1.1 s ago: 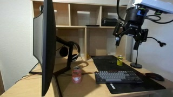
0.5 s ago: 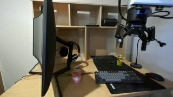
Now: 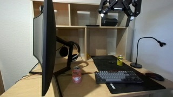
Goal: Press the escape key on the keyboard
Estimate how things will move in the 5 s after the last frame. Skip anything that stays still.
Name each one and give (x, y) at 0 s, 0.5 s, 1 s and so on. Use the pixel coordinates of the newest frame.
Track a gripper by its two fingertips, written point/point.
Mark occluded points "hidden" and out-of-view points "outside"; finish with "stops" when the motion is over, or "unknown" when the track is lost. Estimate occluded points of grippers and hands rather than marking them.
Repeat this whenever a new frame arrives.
gripper: (125, 27)/(104, 24) (112, 44)/(98, 40) (109, 47)/(97, 44) (104, 55)/(95, 51) (103, 56)/(96, 52) (100, 61)/(95, 57) (100, 62)/(95, 58) (98, 68)/(94, 63) (98, 68)/(94, 64) (97, 70)/(94, 65) (97, 70)/(94, 65)

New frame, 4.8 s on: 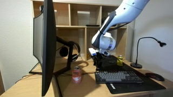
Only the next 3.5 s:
gripper: (97, 70)/(94, 65) (97, 71)/(94, 65) (97, 71)/(94, 65) (98, 72)/(95, 67) (96, 70)/(93, 65) (96, 71)/(94, 66) (94, 73)/(92, 68) (93, 66)/(92, 61)

